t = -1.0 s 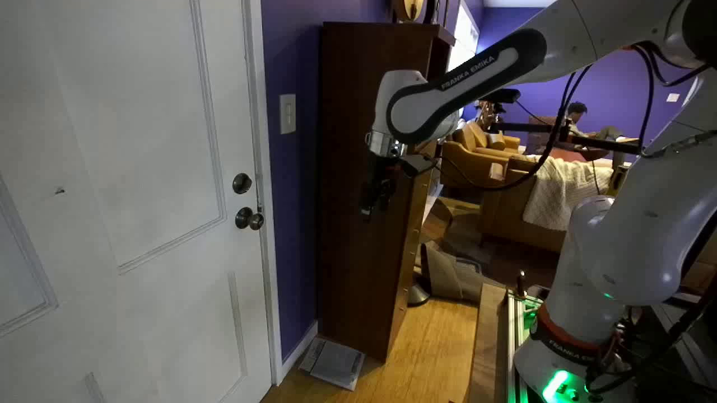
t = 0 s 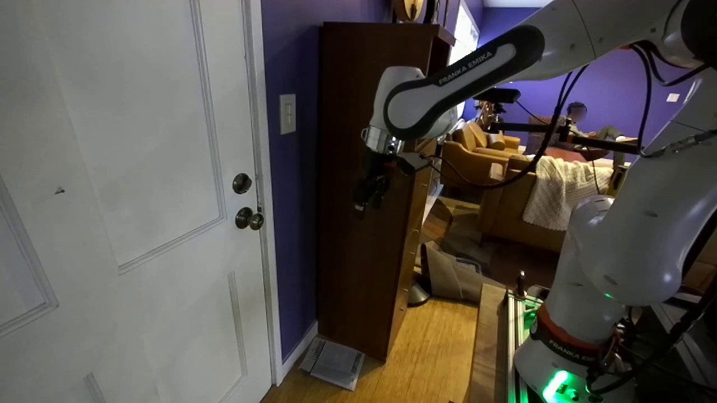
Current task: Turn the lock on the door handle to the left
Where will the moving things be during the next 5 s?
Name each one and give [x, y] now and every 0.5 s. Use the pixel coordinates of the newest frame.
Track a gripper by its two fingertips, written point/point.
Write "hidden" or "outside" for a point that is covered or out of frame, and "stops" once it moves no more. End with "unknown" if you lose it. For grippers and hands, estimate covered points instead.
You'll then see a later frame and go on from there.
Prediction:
gripper: [376, 209]/[361, 219] [333, 198]/[318, 200] [309, 223]/[294, 220] [301, 233]/[291, 227] [300, 234]/[290, 227] [298, 242]/[287, 230] [288, 241]/[276, 226] [276, 235]/[268, 224] [269, 232]/[267, 228] [263, 231]/[260, 227] [261, 230]/[261, 229]

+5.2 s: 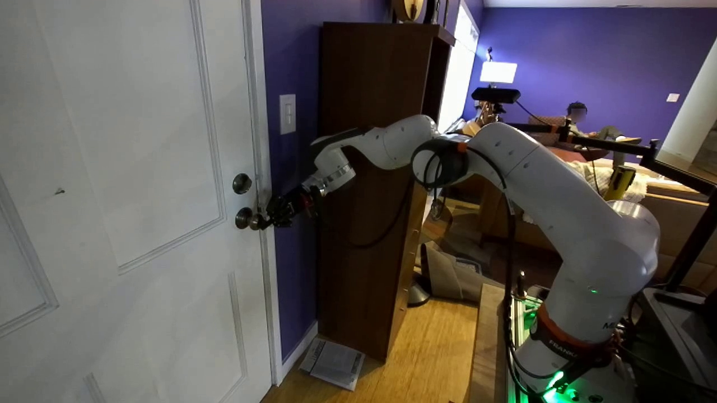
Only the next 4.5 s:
gripper: [261, 230]/[261, 229] [262, 231]/[261, 230] [263, 230]/[262, 230] [264, 229]/[263, 229] [264, 228]/[263, 229] [265, 226]/[264, 227] [267, 223]/[264, 226] [283, 216]/[271, 227] [297, 211]/[282, 218] [304, 200]/[287, 207]

